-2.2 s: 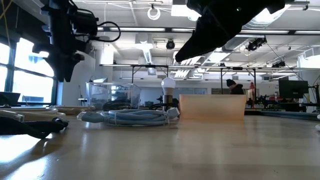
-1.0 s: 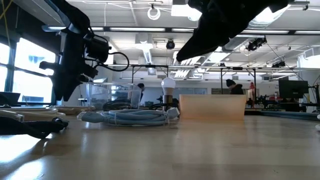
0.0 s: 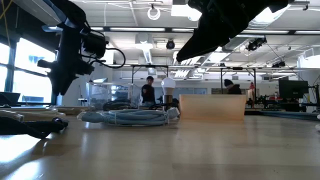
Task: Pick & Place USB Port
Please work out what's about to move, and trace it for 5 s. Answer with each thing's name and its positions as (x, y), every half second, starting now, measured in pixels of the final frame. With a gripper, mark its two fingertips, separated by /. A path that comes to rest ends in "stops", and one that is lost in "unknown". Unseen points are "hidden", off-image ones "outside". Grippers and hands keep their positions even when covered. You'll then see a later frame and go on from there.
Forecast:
cream coiled cable: (71, 111) (71, 111) (71, 111) (71, 111) (71, 111) (70, 111) (70, 111) (69, 109) (68, 104) (68, 95) (71, 69)
robot's left gripper: (62, 93)/(56, 94) (70, 92)/(68, 93) (75, 94)/(77, 96) (71, 106)/(71, 107) (71, 105)/(71, 107) (70, 106)/(71, 109) (69, 108)/(70, 109) (67, 110)/(67, 110) (68, 101)/(68, 101) (68, 90)/(68, 90) (70, 70)/(70, 70)

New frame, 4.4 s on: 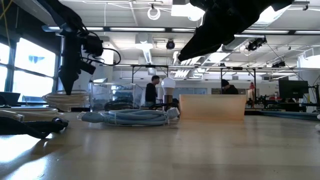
cream coiled cable: (67, 100) (71, 75) (71, 38) (70, 12) (66, 13) (70, 13) (85, 14) (103, 13) (121, 13) stops
robot's left gripper: (68, 93)/(68, 93) (70, 76)/(70, 76) (81, 38)/(81, 38) (85, 8)/(85, 8) (90, 11)/(90, 11) (101, 9)/(101, 9) (117, 14)/(117, 14) (144, 11)/(144, 11) (151, 4)/(151, 4) (151, 6)/(151, 6) (152, 7)/(152, 7)
robot's right gripper: (181, 54)/(179, 59) (182, 54)/(179, 58) (179, 41)/(175, 48) outside outside outside outside outside outside outside outside

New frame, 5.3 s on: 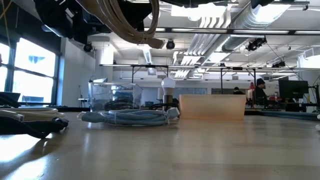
cream coiled cable: (122, 15) (129, 18) (134, 24) (138, 24) (151, 17) (186, 35) (195, 48) (203, 35) (206, 53) (207, 86) (209, 100)
robot's left gripper: (153, 8)/(153, 8) (153, 11)/(153, 11) (155, 17)/(153, 17) (158, 15)/(155, 16) (153, 28)/(152, 30) (149, 45)/(148, 48) (135, 37)/(133, 40) (125, 37)/(122, 40) (125, 39)/(122, 41) (124, 40)/(121, 43) (122, 44)/(118, 47)
robot's right gripper: outside outside (150, 3)/(150, 3) outside outside (190, 12)/(190, 12) (198, 28)/(198, 27) (207, 14)/(207, 14) (213, 34)/(213, 34) (209, 80)/(209, 80) (207, 87)/(209, 87)

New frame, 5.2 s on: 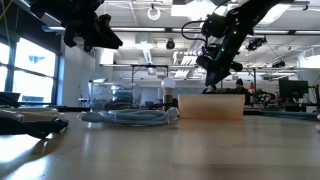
robot's left gripper: (122, 45)/(118, 47) (120, 46)/(116, 49) (118, 48)/(114, 50) (113, 53)/(106, 55) (112, 54)/(106, 56) (112, 54)/(105, 56) (112, 54)/(105, 56) (112, 54)/(105, 56) (112, 54)/(105, 56) (112, 54)/(105, 56) (112, 61)/(105, 63)
robot's right gripper: (206, 86)/(211, 86) (192, 68)/(196, 70) (201, 13)/(196, 23) (239, 21)/(235, 32) (298, 4)/(293, 24) outside outside outside outside outside outside

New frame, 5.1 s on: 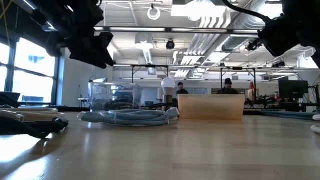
white coiled cable: (318, 124) (318, 124) (318, 124) (311, 123) (293, 122) (270, 113) (225, 72) (204, 40) (205, 59) (204, 83) (201, 100)
robot's left gripper: (112, 65)/(105, 67) (114, 74)/(107, 76) (114, 74)/(107, 76) (114, 73)/(107, 75) (115, 72)/(107, 74) (115, 72)/(107, 74) (115, 72)/(108, 74) (114, 72)/(107, 74) (111, 71)/(103, 72) stops
robot's right gripper: outside outside outside outside (296, 135)/(294, 135) (260, 126)/(260, 126) (217, 83)/(217, 83) (188, 18)/(188, 18) (194, 56)/(194, 56) (190, 79)/(192, 79) (175, 68)/(181, 69)

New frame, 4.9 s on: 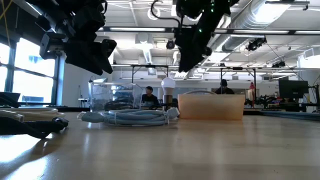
black coiled cable: (165, 109) (165, 109) (165, 109) (165, 109) (165, 109) (165, 109) (166, 109) (166, 109) (164, 90) (160, 62) (157, 38)
robot's left gripper: (110, 72)/(102, 73) (113, 70)/(104, 71) (116, 67)/(107, 69) (108, 67)/(99, 69) (109, 63)/(100, 65) (109, 63)/(100, 65) (110, 62)/(101, 64) (110, 62)/(101, 64) (110, 62)/(101, 64) (122, 47)/(115, 48) (128, 37)/(122, 39)
robot's right gripper: (180, 74)/(186, 73) (164, 64)/(169, 66) (153, 66)/(157, 67) (160, 83)/(164, 83) (164, 95)/(168, 94) (165, 105)/(169, 104) (169, 108)/(170, 107) (172, 108)/(172, 108) (170, 97)/(170, 97) (166, 57)/(166, 57) (163, 35)/(163, 35)

